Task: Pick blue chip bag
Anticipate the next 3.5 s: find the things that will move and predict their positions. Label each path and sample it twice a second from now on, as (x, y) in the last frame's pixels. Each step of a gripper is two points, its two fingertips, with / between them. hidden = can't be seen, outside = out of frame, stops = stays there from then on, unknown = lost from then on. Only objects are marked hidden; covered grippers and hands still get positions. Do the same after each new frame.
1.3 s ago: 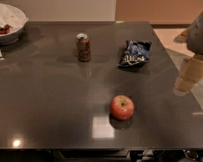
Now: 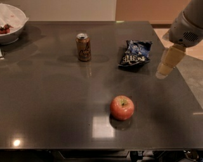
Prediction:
blue chip bag: (136, 54) (136, 54) (136, 54) (135, 53) (135, 53) (135, 53) (136, 51) (136, 47)
robot gripper: (160, 77)/(164, 37) (147, 73)/(155, 39) (139, 71)/(148, 41) (136, 69)/(144, 44) (135, 67)/(142, 47) (134, 65)/(140, 51) (134, 61)/(139, 51) (135, 57)/(139, 49)

